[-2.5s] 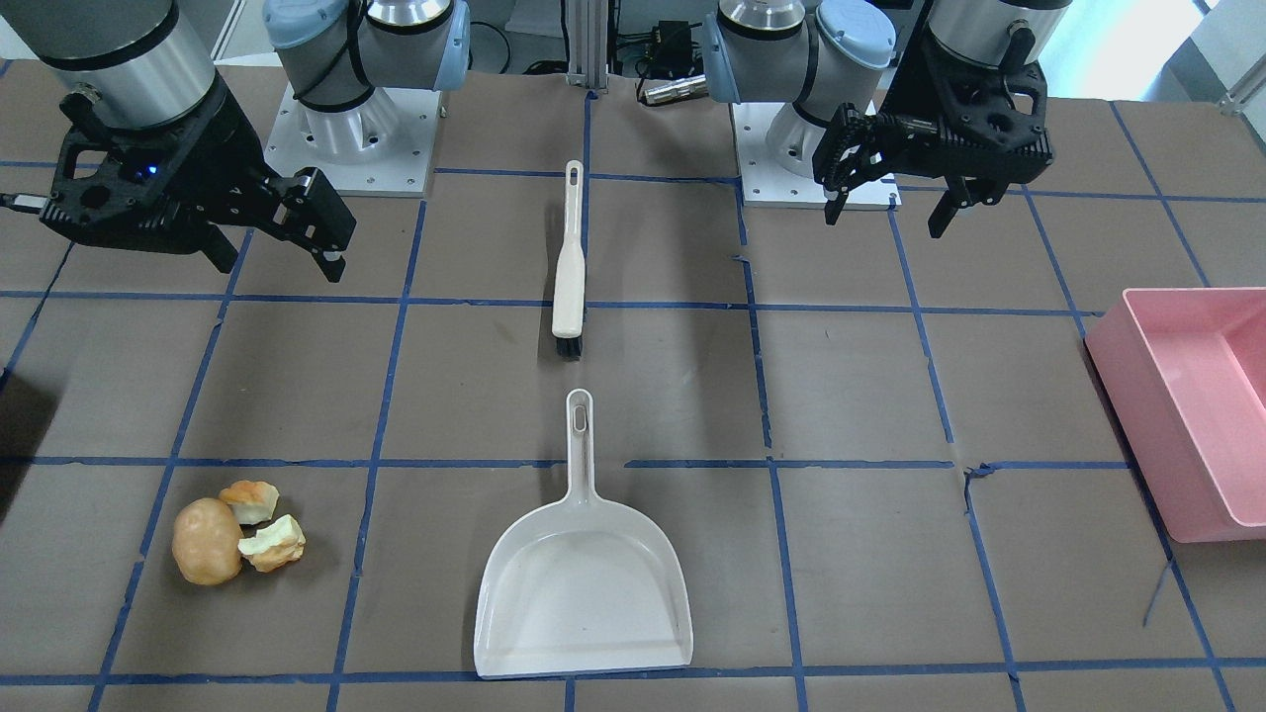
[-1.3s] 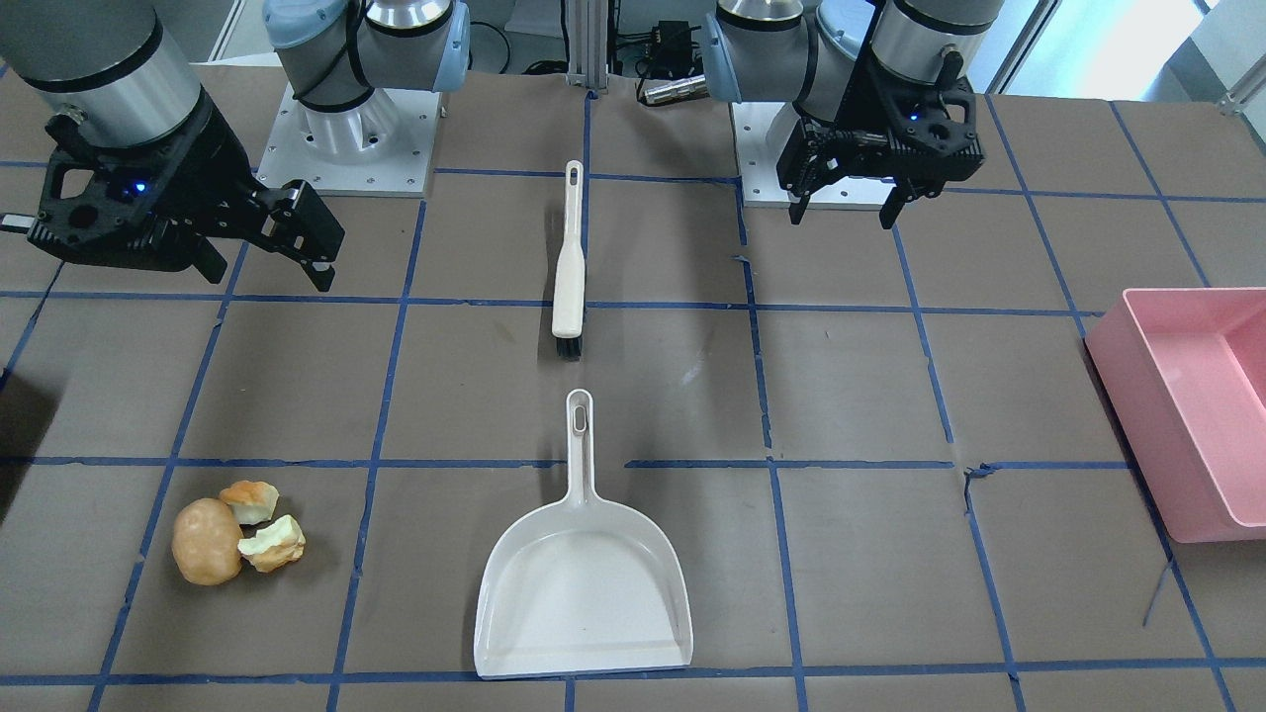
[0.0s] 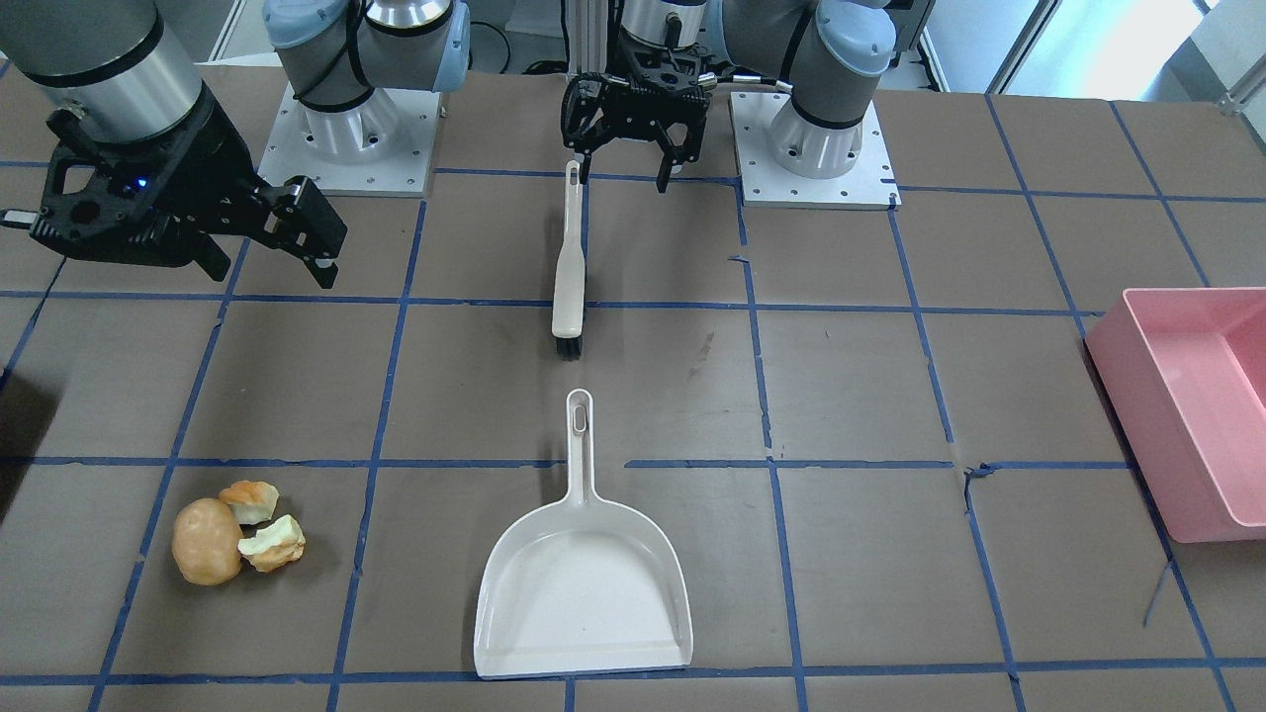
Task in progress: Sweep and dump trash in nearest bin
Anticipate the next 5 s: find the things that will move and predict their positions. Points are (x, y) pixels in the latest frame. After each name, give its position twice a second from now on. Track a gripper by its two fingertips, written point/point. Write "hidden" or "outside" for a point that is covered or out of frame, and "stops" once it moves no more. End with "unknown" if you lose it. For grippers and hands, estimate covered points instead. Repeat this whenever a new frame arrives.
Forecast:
white hand brush with black bristles: (570, 267) (570, 267) (570, 267) (570, 267) (570, 267) (570, 267) (565, 268) (559, 271) (580, 267) (609, 263) (638, 258)
robot's left gripper: (658, 191)/(586, 184) (610, 204)/(543, 203) (594, 202)/(531, 203) (598, 201)/(537, 197) (599, 204)/(538, 199) (601, 206)/(541, 200) (601, 208)/(544, 203) (580, 212)/(558, 210) (574, 206)/(556, 203) (586, 171)/(568, 170) (638, 171)/(618, 170)
robot's right gripper: (329, 281)/(231, 274) (332, 280)/(234, 273) (334, 281)/(236, 274) (335, 351)/(238, 345) (339, 455)/(243, 451) (383, 492)/(289, 491) (437, 512)/(347, 513) (452, 513)/(363, 514) (493, 506)/(407, 510) (549, 483)/(464, 489) (597, 471)/(517, 472)

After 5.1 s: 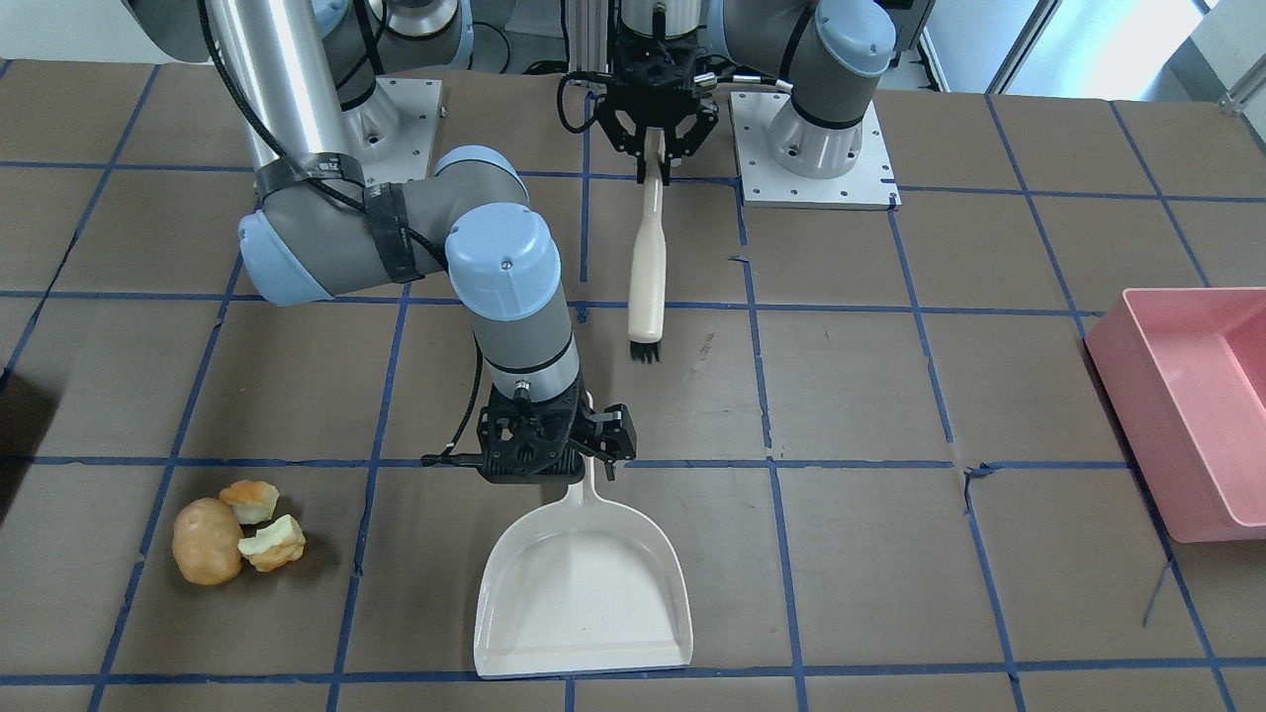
white hand brush with black bristles: (647, 257) (792, 335) (858, 382) (874, 407) (872, 427) (855, 434) (840, 440) (729, 488) (588, 513) (449, 526) (374, 505)
white plastic dustpan: (582, 570) (582, 570) (582, 570) (582, 570) (582, 570) (529, 580) (466, 592) (295, 554) (169, 517) (70, 487) (58, 493)
robot's left gripper: (667, 186)/(646, 185) (799, 249)/(777, 248) (890, 290)/(868, 288) (895, 317)/(874, 315) (874, 327)/(853, 326) (855, 339)/(834, 337) (848, 342)/(827, 340) (764, 382)/(742, 378) (603, 425)/(579, 421) (488, 419)/(464, 415) (417, 398)/(395, 394)
robot's right gripper: (608, 472)/(529, 472) (621, 468)/(547, 467) (619, 457)/(551, 456) (612, 438)/(546, 437) (599, 434)/(552, 433) (586, 439)/(560, 439) (490, 438)/(460, 441) (276, 396)/(243, 405) (69, 351)/(35, 366) outside outside

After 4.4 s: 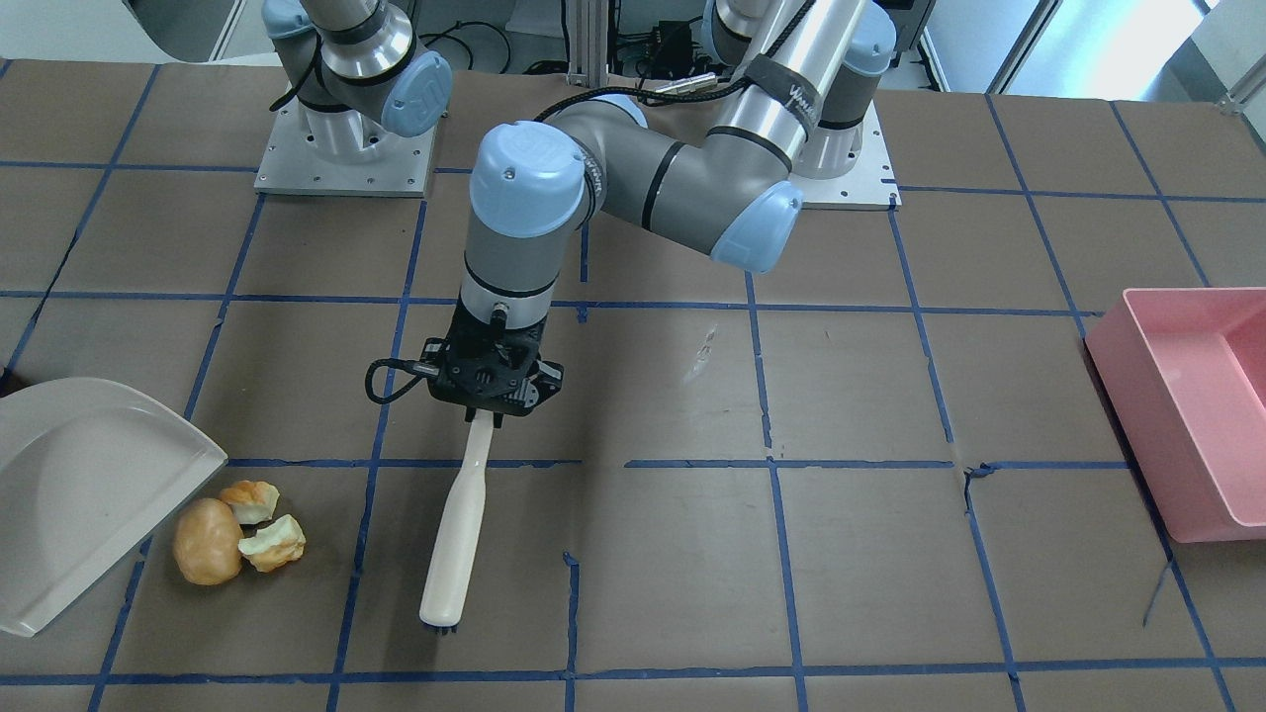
white hand brush with black bristles: (457, 528) (382, 507) (328, 493) (309, 494) (264, 493) (204, 496) (143, 480) (202, 477) (281, 493) (277, 488) (229, 468)
white plastic dustpan: (71, 487) (59, 492) (69, 502) (113, 517) (122, 519) (134, 520) (142, 520) (142, 519) (151, 520) (158, 521) (163, 523)
brown potato: (206, 542) (206, 542) (207, 542) (202, 546) (165, 562) (129, 577) (134, 574) (134, 572) stops
small crusty bread piece: (249, 500) (249, 500) (249, 500) (249, 500) hidden (229, 504) (231, 508) (235, 508) (239, 508) (235, 501) (225, 489)
pale bread chunk: (273, 544) (273, 544) (272, 544) (269, 544) hidden (204, 546) (200, 541) (206, 541) (209, 541) (209, 545) (209, 553)
robot's left gripper: (496, 422)/(473, 418) (424, 398)/(402, 393) (367, 401)/(345, 397) (361, 403)/(339, 399) (328, 399)/(307, 394) (265, 401)/(242, 396) (210, 386)/(186, 380) (251, 360)/(228, 354) (346, 396)/(324, 391) (348, 392)/(327, 388) (306, 368)/(285, 364)

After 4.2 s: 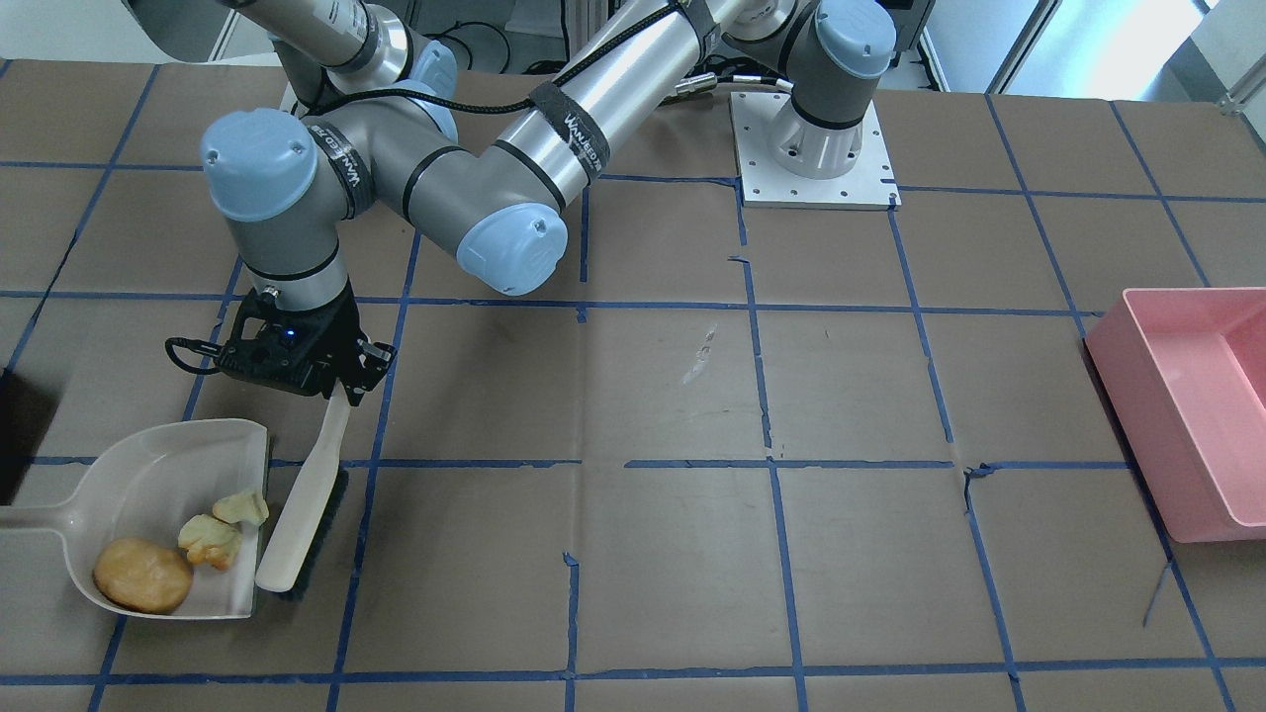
white hand brush with black bristles: (309, 500) (261, 481) (213, 462) (165, 442) (233, 476) (407, 440) (603, 388) (622, 348) (615, 315) (596, 301) (586, 293)
white plastic dustpan: (154, 520) (160, 522) (165, 524) (170, 526) (173, 526) (103, 473) (18, 409) hidden hidden hidden hidden
small crusty bread piece: (241, 508) (232, 497) (222, 485) (212, 473) (213, 469) (128, 432) (26, 389) hidden hidden hidden hidden
robot's left gripper: (355, 401)/(334, 396) (337, 382)/(316, 377) (282, 366)/(260, 362) (221, 349)/(198, 344) (276, 358)/(253, 352) (485, 382)/(460, 377) (636, 292)/(613, 290) (658, 246)/(638, 246) (615, 239)/(596, 239) (595, 231)/(576, 229) (605, 230)/(588, 229)
robot's right gripper: outside outside outside (5, 515)/outside (17, 517)/(7, 546) outside outside outside outside outside outside

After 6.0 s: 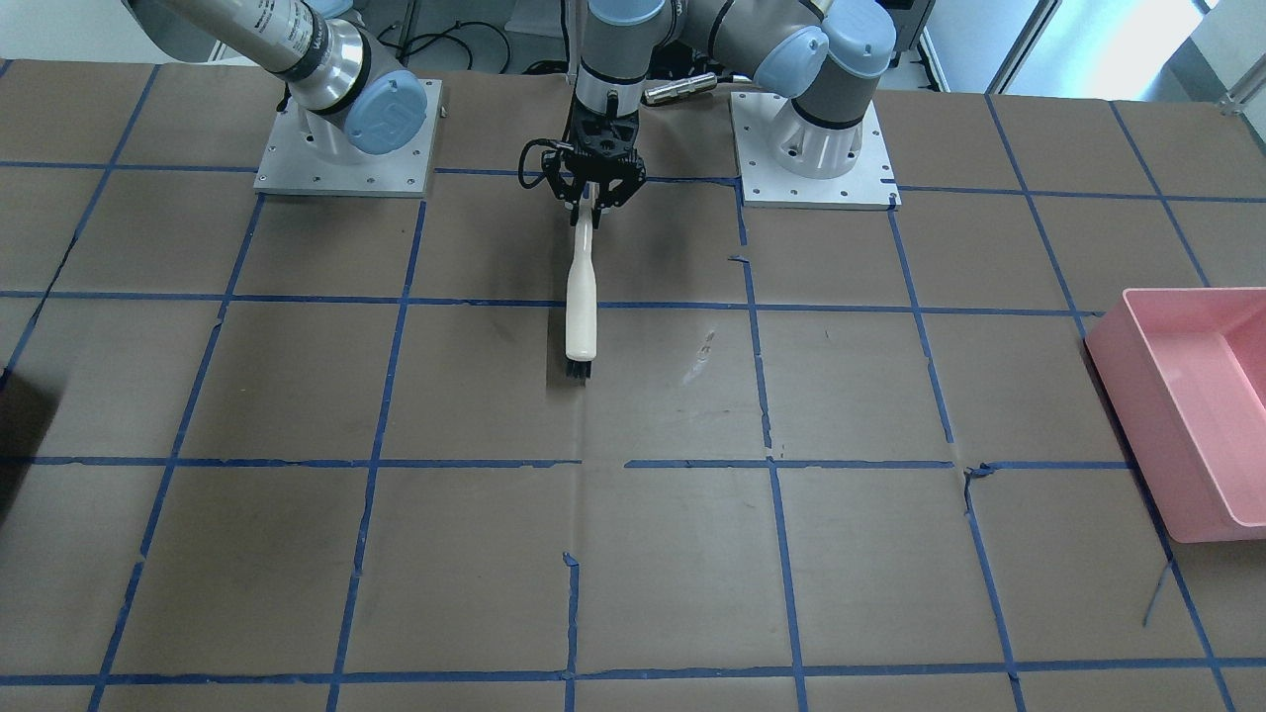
white plastic dustpan: hidden hidden hidden hidden hidden hidden hidden hidden (155, 488) (262, 524) (360, 539)
robot's left gripper: (592, 226)/(574, 224) (595, 227)/(578, 225) (602, 231)/(584, 229) (601, 228)/(583, 227) (599, 223)/(582, 221) (595, 209)/(577, 207) (598, 206)/(581, 205) (597, 208)/(580, 206) (597, 208)/(578, 206) (615, 201)/(557, 195) (633, 192)/(567, 181)
robot's right gripper: outside outside outside outside outside outside outside outside (110, 323)/(75, 334) (261, 351)/(228, 356) (372, 375)/(339, 378)

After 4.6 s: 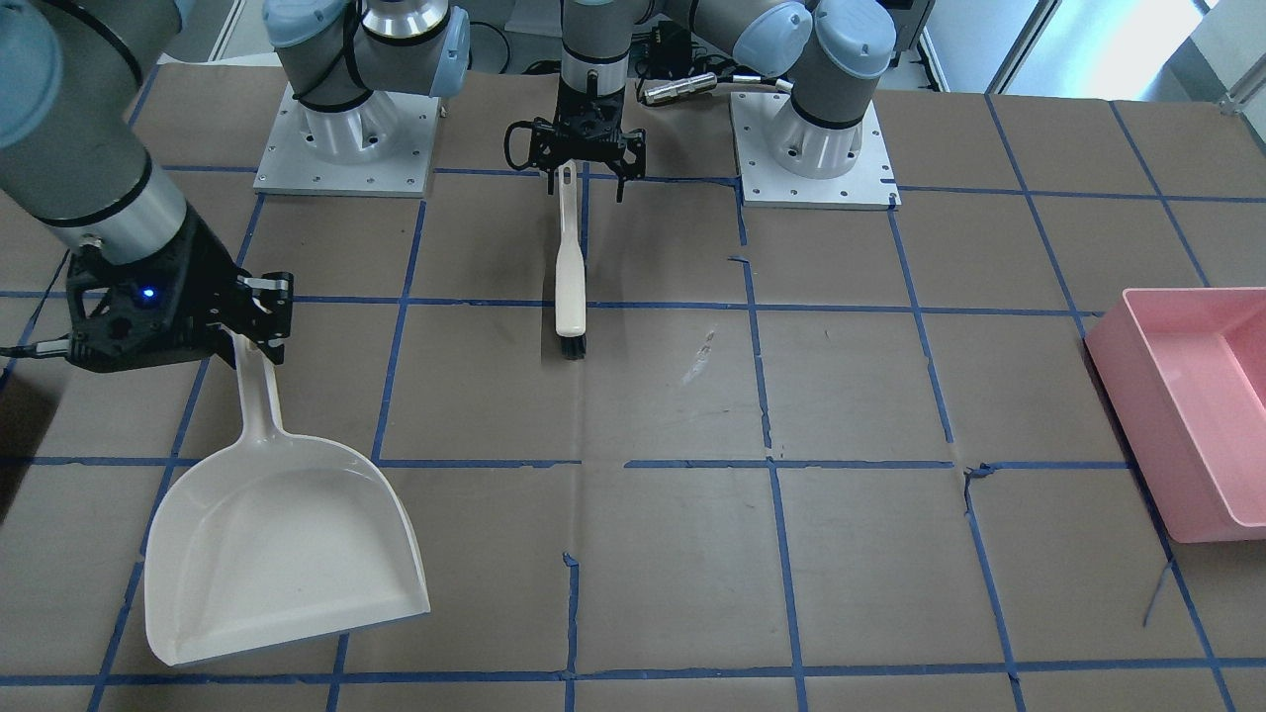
white plastic dustpan: (281, 530) (377, 541) (473, 553) (549, 562) (555, 563) stops
robot's left gripper: (616, 199)/(554, 193) (646, 191)/(578, 178) (779, 222)/(699, 209) (966, 214)/(871, 206) (1024, 208)/(927, 203) (1006, 224)/(911, 217) (989, 229)/(893, 221) (982, 230)/(887, 222) (967, 230)/(873, 221) stops
robot's right gripper: (281, 356)/(248, 361) (392, 380)/(360, 382) (486, 399)/(456, 400) (567, 413)/(539, 413) (576, 424)/(549, 425) (578, 427)/(544, 427) (595, 423)/(519, 423) (520, 411)/(434, 408) (384, 284)/(283, 282) (371, 229)/(268, 227) (366, 229)/(263, 226)

